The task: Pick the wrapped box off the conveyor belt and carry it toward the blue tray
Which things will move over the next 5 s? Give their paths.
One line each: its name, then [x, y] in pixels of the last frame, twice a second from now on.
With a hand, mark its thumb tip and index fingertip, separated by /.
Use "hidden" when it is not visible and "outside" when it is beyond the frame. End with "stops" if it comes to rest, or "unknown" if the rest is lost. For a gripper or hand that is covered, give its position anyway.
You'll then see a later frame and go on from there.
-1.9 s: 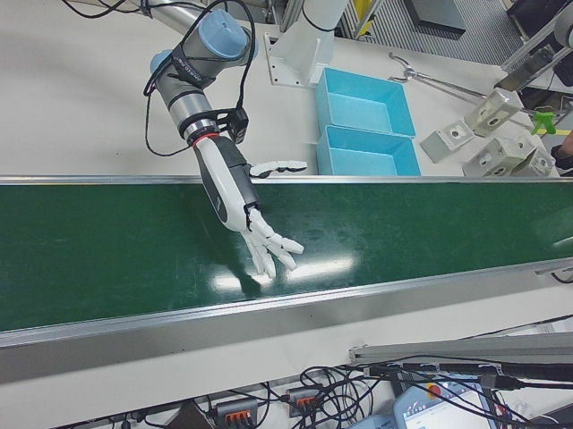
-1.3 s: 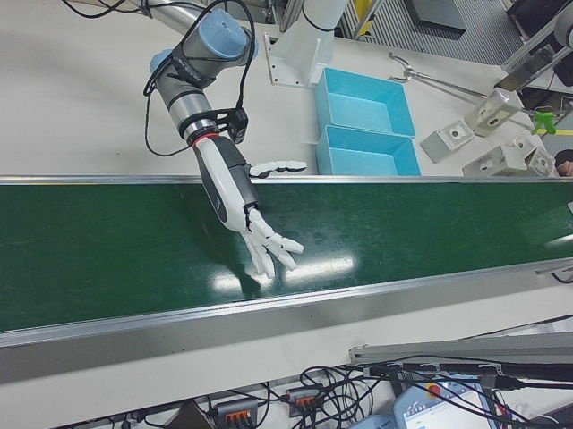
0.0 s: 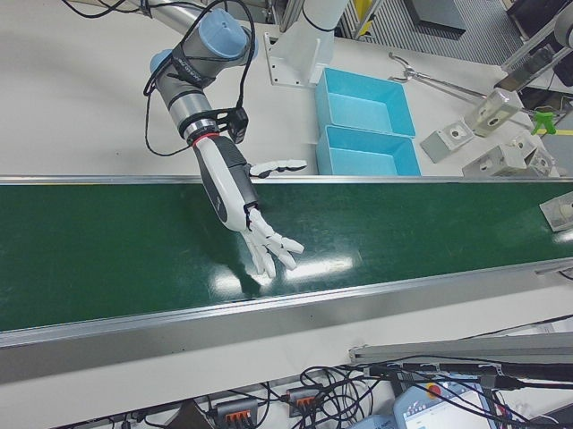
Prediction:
plastic-wrapped white box: [569, 209] [564, 208] [558, 208] [552, 207] [544, 207] [537, 206] [529, 206] [520, 207] [511, 207] [502, 207] [491, 208]
wrapped white box with round markings: [534, 158] [534, 158] [534, 158] [537, 159] [550, 161] [560, 164] [556, 166] stops
human hand: outside outside outside [554, 156]/[547, 148] [551, 156]/[544, 149] [549, 156]/[543, 150] outside outside outside [555, 174]/[558, 161] [555, 174]/[557, 161]

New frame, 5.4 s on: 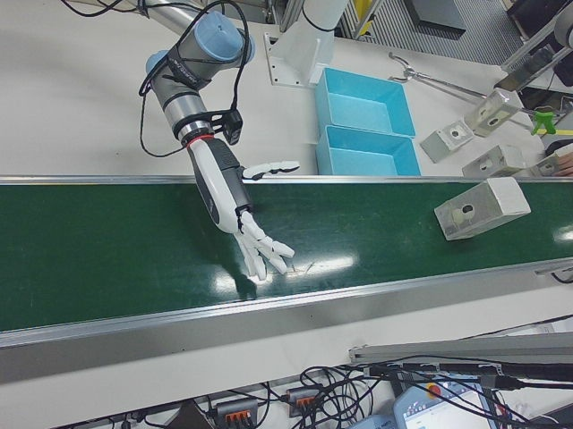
plastic-wrapped white box: [483, 208] [471, 209] [458, 209] [446, 210] [433, 210] [419, 211] [405, 212] [390, 212] [375, 213] [360, 213] [344, 214]
white five-fingered robot hand: [298, 164]/[293, 254] [295, 165]/[289, 255] [296, 165]/[290, 254] [296, 165]/[290, 253] [296, 165]/[291, 252] [296, 166]/[291, 252] [296, 166]/[290, 252] [294, 168]/[288, 254] [292, 172]/[285, 257] [290, 176]/[282, 260] [291, 177]/[284, 261]

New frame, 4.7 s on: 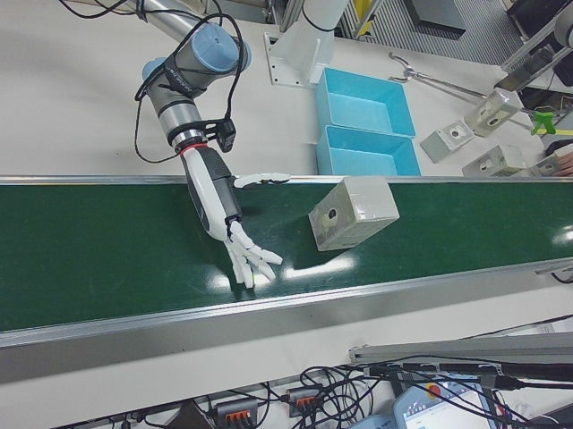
plastic-wrapped white box: [354, 214] [337, 214] [320, 214] [304, 214] [347, 188] [390, 162] [433, 136] [457, 114] [470, 101] [437, 117] [377, 149]
white five-fingered robot hand: [289, 177]/[281, 261] [292, 177]/[286, 260] [295, 177]/[290, 260] [298, 177]/[295, 259] [330, 159]/[344, 228] [363, 142]/[393, 197] [395, 124]/[442, 166] [423, 106]/[468, 142] [441, 97]/[487, 127] [453, 89]/[500, 123] [464, 80]/[511, 126]
human hand: [555, 174]/[557, 161] [555, 174]/[557, 161] [555, 174]/[557, 161] [555, 174]/[557, 161] [555, 173]/[554, 159] [555, 172]/[552, 157] [555, 171]/[549, 155] [551, 168]/[543, 154] stops

